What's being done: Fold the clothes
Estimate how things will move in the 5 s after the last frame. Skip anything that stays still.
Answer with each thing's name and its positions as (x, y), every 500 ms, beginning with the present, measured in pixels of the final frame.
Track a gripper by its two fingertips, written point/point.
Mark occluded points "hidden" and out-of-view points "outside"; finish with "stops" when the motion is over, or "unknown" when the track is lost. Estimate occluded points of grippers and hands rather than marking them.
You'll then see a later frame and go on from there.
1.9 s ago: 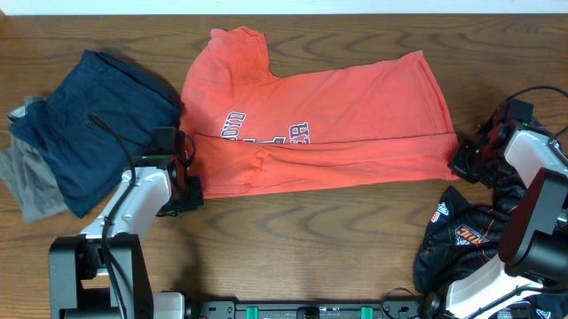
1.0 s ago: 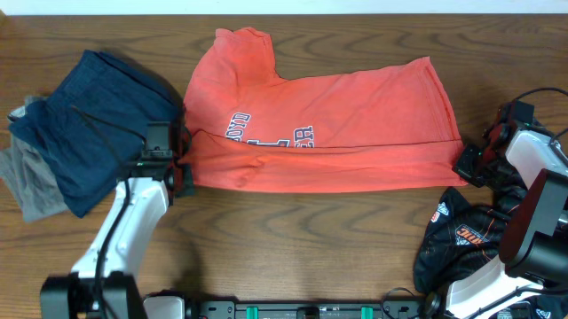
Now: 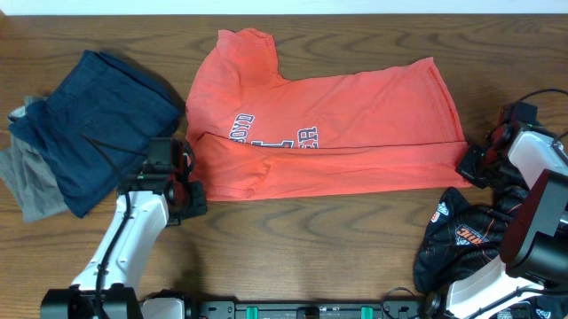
robot's left gripper: (184, 207)/(200, 204) (180, 206)/(194, 203) (184, 209)/(184, 208) (155, 201)/(156, 200) (134, 204)/(154, 199) (182, 182)/(203, 180) (231, 201)/(250, 206) (234, 201)/(249, 206) (238, 178)/(256, 184) (253, 183)/(265, 189) (257, 181)/(258, 181)
robot's right gripper: (469, 180)/(469, 180) (469, 180)/(469, 180) (469, 180)/(469, 180) (469, 180)/(469, 180) (470, 181)/(470, 181) (466, 177)/(478, 185) (466, 150)/(479, 158) (464, 154)/(477, 161) stops

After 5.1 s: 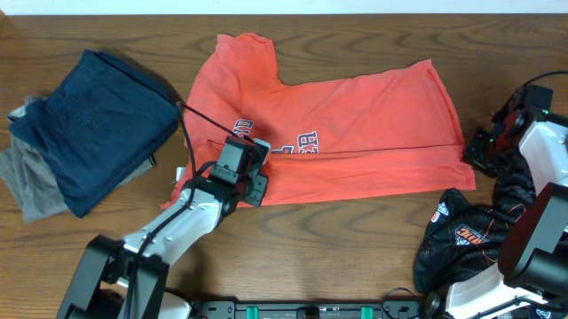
red T-shirt: (314, 136) (314, 136) (314, 136) (314, 136) (314, 135) (314, 135) (314, 135) (318, 142) (319, 159) stops
robot's left gripper: (258, 178)/(258, 178) (260, 158)/(260, 159) (258, 163)/(259, 163) (258, 163)/(258, 163) (251, 145)/(252, 145) (245, 162)/(255, 165) (233, 171)/(245, 174) (228, 187)/(241, 188) (226, 210)/(242, 211) (211, 127)/(250, 131) (201, 82)/(233, 83)
robot's right gripper: (463, 160)/(473, 166) (459, 162)/(469, 168) (461, 157)/(470, 162) (462, 162)/(462, 162) (462, 129)/(462, 129) (454, 139)/(461, 146) (460, 168)/(474, 177) (471, 192)/(471, 192) (479, 201)/(479, 201) (478, 145)/(494, 156) (459, 150)/(476, 159)

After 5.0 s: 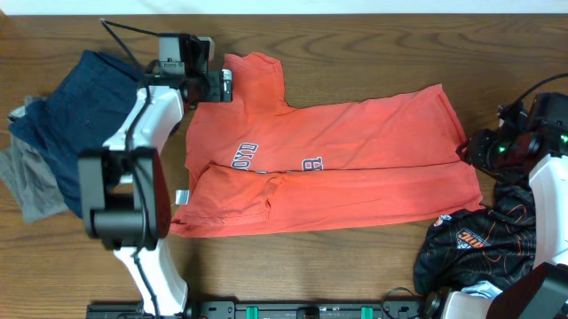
red T-shirt: (319, 159) (319, 159) (319, 160) (320, 161) (320, 162) (320, 162) (320, 162) (324, 171) (329, 185) (331, 190) (333, 192)
robot's left gripper: (201, 82)/(233, 83) (210, 77)/(236, 79) (235, 85)/(236, 85) (231, 81)/(231, 81) (231, 89)/(231, 89) (231, 90)/(231, 89) (229, 91)/(230, 91) (218, 105)/(219, 105) (213, 164)/(214, 164) (212, 189)/(213, 189) (210, 199)/(211, 198)
robot's right gripper: (459, 150)/(476, 159) (458, 153)/(474, 162) (459, 143)/(475, 151) (446, 108)/(468, 115) (428, 92)/(443, 98) (429, 86)/(441, 91) (437, 97)/(437, 97) (476, 101)/(476, 101) (492, 148)/(492, 148) (499, 170)/(499, 170) (498, 181)/(499, 181)

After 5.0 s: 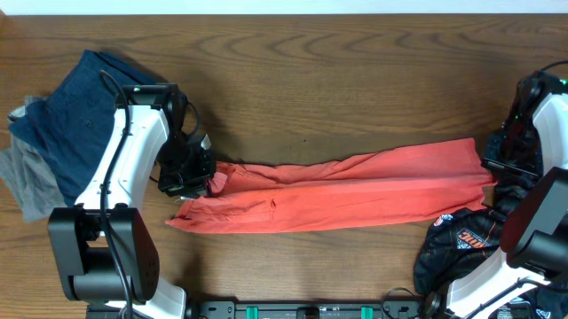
robot's left gripper: (210, 199)/(211, 198) (204, 199)/(218, 196) (211, 183)/(227, 180) (219, 181)/(235, 180) (231, 182)/(243, 182) (234, 169)/(246, 171) (235, 171)/(244, 172) (252, 181)/(252, 181) (287, 190)/(288, 190) (247, 174)/(257, 177) (240, 175)/(250, 179)
robot's right gripper: (498, 181)/(499, 181) (493, 169)/(505, 174) (486, 169)/(502, 176) (481, 174)/(497, 181) stops

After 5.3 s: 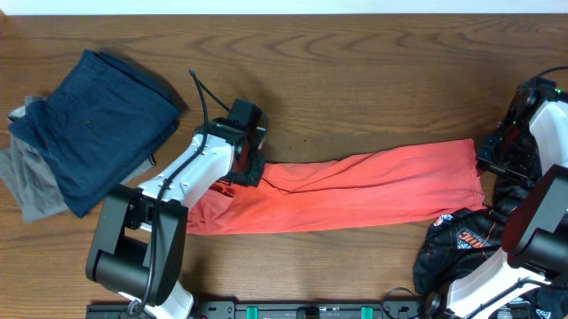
robot's left gripper: (246, 177)/(249, 178) (260, 182)/(261, 182) (305, 192)/(306, 192) (314, 189)/(320, 193) (264, 158)/(277, 162) (242, 208)/(252, 208) (234, 188)/(251, 189) (184, 164)/(203, 160) (180, 183)/(194, 179) (167, 174)/(187, 168) (173, 173)/(194, 167)
robot's right gripper: (481, 175)/(496, 181) (481, 175)/(496, 181) (481, 175)/(496, 181) (479, 174)/(494, 181) (479, 175)/(494, 181) (479, 175)/(494, 182) (477, 175)/(495, 182) (477, 175)/(495, 182) (477, 175)/(495, 183) (471, 169)/(500, 180) (455, 176)/(481, 186)

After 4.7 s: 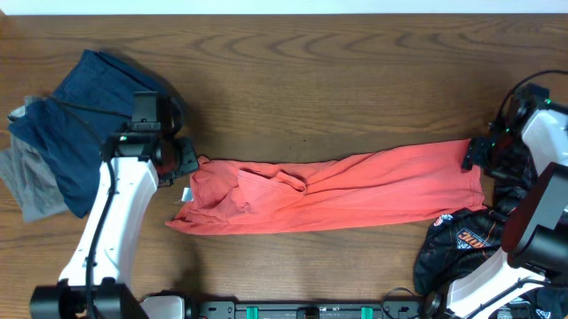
red T-shirt: (333, 192) (338, 191) (351, 186) (332, 190) (318, 191) (312, 191) (311, 191) (311, 191) (313, 191) (304, 189) (263, 184)
robot's left gripper: (170, 168)/(191, 161) (174, 174)/(195, 167) (174, 173)/(195, 166) (174, 173)/(195, 166) (174, 173)/(195, 166) (174, 174)/(195, 167) (174, 174)/(195, 167) (174, 182)/(199, 174) (199, 207)/(226, 198) (240, 208)/(242, 208) (180, 163)/(182, 163)
robot's right gripper: (465, 171)/(495, 182) (460, 178)/(466, 180) (485, 153)/(485, 153) (434, 149)/(434, 149) (371, 170)/(374, 169) (337, 176)/(352, 174) (346, 176)/(362, 173) (356, 182)/(373, 179) (388, 161)/(412, 162) (391, 163)/(415, 164) (414, 161)/(439, 164)

